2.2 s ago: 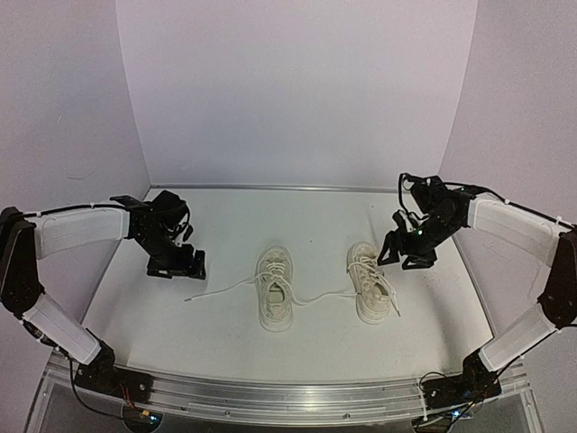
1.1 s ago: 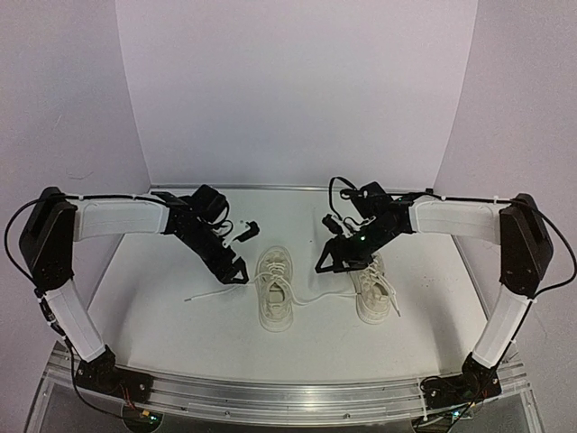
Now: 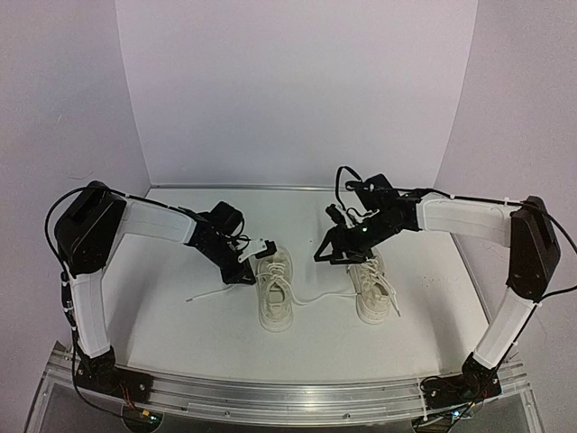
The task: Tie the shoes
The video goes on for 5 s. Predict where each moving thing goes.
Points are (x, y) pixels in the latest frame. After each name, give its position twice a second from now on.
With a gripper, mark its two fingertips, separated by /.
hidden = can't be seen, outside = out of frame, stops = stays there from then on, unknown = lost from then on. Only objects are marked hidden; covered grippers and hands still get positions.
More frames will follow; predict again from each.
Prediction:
left gripper: (255, 282)/(253, 284) (259, 267)/(257, 270) (273, 264)/(271, 267) (281, 264)/(279, 267) (279, 263)/(278, 266) (279, 263)/(278, 268) (276, 267)/(274, 271) (277, 265)/(275, 268) (279, 263)/(277, 266) (283, 265)/(279, 270) (284, 266)/(281, 270)
right gripper: (315, 260)/(331, 263) (312, 254)/(327, 259) (291, 253)/(304, 260) (278, 253)/(289, 260) (277, 258)/(285, 263) (278, 259)/(280, 262) (279, 257)/(280, 259) (279, 257)/(281, 260) (279, 259)/(281, 262) (281, 257)/(283, 260) (281, 253)/(285, 256)

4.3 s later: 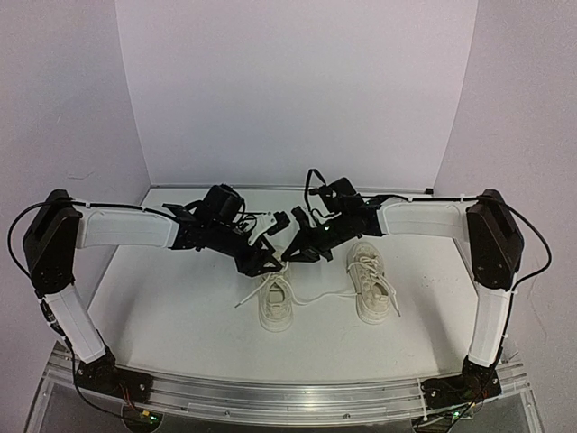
white shoelace: (282, 281) (283, 280) (284, 279) (284, 279) (284, 279) (284, 279) (284, 279) (283, 268) (272, 260) (269, 275) (269, 275)
left gripper: (282, 265)/(279, 271) (283, 266)/(281, 270) (285, 267)/(282, 270) (285, 267)/(283, 270) (285, 268)/(284, 271) (286, 269)/(284, 271) (286, 269)/(284, 272) (286, 273)/(284, 276) (287, 278)/(285, 281) (286, 281)/(284, 283) (287, 275)/(285, 278)
right gripper: (281, 258)/(283, 261) (281, 254)/(284, 257) (281, 250)/(285, 254) (301, 254)/(311, 255) (325, 271)/(339, 268) (335, 292)/(343, 288) (344, 297)/(347, 296) (318, 245)/(320, 246) (267, 207)/(270, 210) (271, 226)/(287, 235) (290, 259)/(303, 267)

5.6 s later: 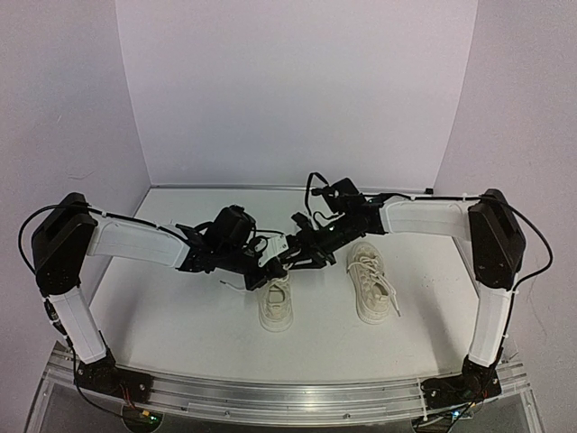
white shoelace: (269, 275) (269, 275) (269, 275) (269, 275) (269, 275) (269, 273) (268, 270) (269, 277) (275, 283) stops
left gripper: (287, 274)/(285, 277) (287, 274)/(285, 277) (284, 275)/(281, 280) (255, 274)/(251, 278) (250, 284)/(246, 288) (254, 281)/(251, 284) (251, 268)/(249, 271) (265, 289)/(262, 292) (306, 303)/(302, 306) (310, 295)/(304, 299) (263, 265)/(259, 270)
right gripper: (281, 262)/(290, 269) (281, 267)/(288, 273) (282, 271)/(285, 273) (283, 271)/(285, 273) (283, 270)/(285, 273) (283, 270)/(285, 272) (284, 269)/(285, 272) (282, 265)/(283, 268) (280, 262)/(282, 264) (277, 258)/(279, 261) (262, 261)/(266, 265)

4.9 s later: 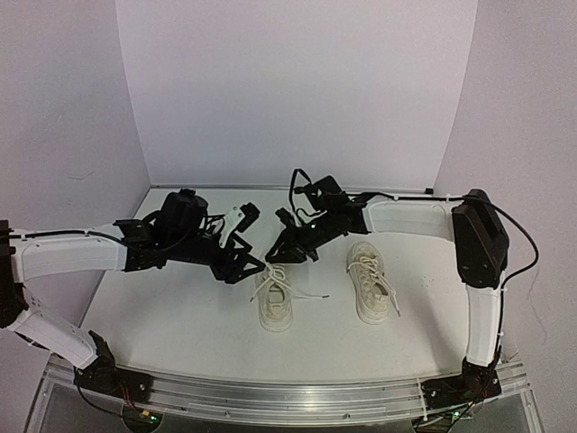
left gripper: (265, 265)/(261, 271) (255, 263)/(251, 269) (253, 264)/(249, 270) (257, 269)/(254, 274) (259, 270)/(255, 275) (259, 270)/(256, 274) (261, 269)/(257, 273) (268, 272)/(265, 276) (278, 279)/(276, 282) (279, 279)/(277, 282) (277, 274)/(275, 277)
right gripper: (265, 259)/(268, 262) (250, 269)/(259, 275) (255, 270)/(266, 276) (274, 264)/(284, 269) (279, 266)/(288, 269) (277, 271)/(284, 273) stops

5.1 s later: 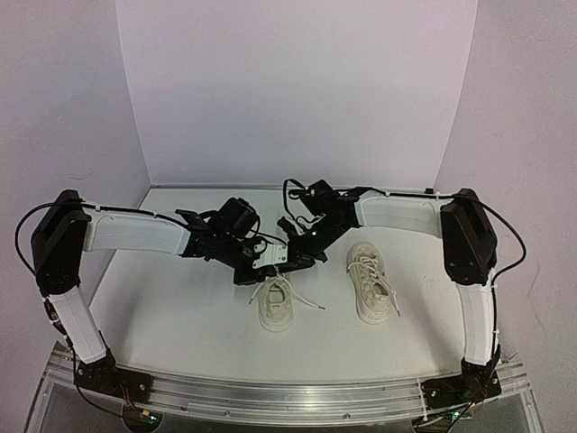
right gripper: (278, 270)/(280, 272) (279, 269)/(281, 272) (281, 271)/(284, 274) (279, 269)/(282, 272) (277, 272)/(281, 275) (275, 273)/(281, 277) (281, 264)/(288, 269) (290, 260)/(296, 264) (289, 269)/(294, 273) stops

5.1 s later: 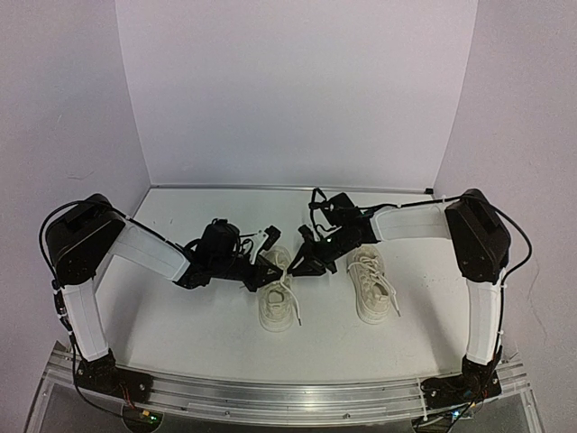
left gripper: (283, 272)/(281, 274) (283, 272)/(281, 275) (282, 272)/(280, 277) (280, 272)/(279, 278) (282, 274)/(280, 279) (277, 271)/(275, 275) (270, 257)/(268, 261) (280, 261)/(277, 265) (285, 258)/(283, 261) (283, 266)/(281, 269) (281, 273)/(279, 277)
right gripper: (287, 272)/(293, 276) (286, 271)/(292, 275) (283, 271)/(290, 276) (281, 271)/(288, 276) (282, 273)/(286, 276) (280, 273)/(283, 277) (278, 274)/(281, 279) (275, 274)/(278, 279) (278, 274)/(281, 279) (279, 269)/(281, 273) (279, 263)/(282, 268)

